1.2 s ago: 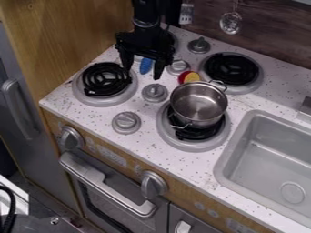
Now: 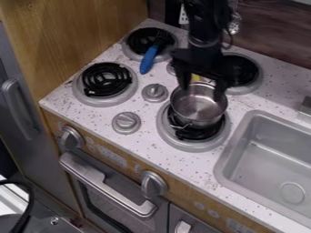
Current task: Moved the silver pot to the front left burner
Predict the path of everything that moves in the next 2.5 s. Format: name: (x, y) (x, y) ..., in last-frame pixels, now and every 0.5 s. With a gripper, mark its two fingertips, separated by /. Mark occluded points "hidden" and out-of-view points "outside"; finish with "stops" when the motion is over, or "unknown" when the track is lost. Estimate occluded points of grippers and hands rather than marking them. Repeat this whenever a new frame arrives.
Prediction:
silver pot: (199, 105) (194, 104) (189, 104) (169, 96) (138, 82) (107, 68)
black robot gripper: (184, 89)/(217, 101) (187, 102)/(213, 113) (190, 115)/(208, 126) (176, 111)/(189, 120) (150, 94)/(159, 102) (123, 78)/(129, 83)

